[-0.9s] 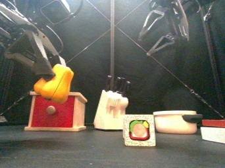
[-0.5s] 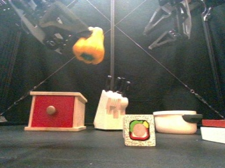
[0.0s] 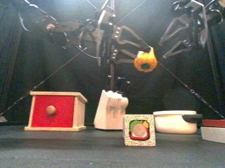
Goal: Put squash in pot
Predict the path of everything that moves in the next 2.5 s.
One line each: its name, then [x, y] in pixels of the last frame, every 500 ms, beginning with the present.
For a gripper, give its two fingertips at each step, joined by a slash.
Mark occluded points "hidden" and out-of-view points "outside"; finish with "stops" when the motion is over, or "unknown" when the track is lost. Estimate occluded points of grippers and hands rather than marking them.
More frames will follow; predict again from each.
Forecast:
yellow toy squash: [146, 61] [162, 72] [165, 82] [164, 88] hidden hidden
left gripper: [149, 51]/[138, 62] [167, 62]/[155, 72] [171, 73]/[158, 81] [172, 80]/[159, 87] [172, 82]/[162, 89] [173, 83]/[163, 90]
right gripper: [159, 45]/[164, 58] [165, 46]/[168, 59] [165, 47]/[169, 60] [167, 50]/[172, 62] stops

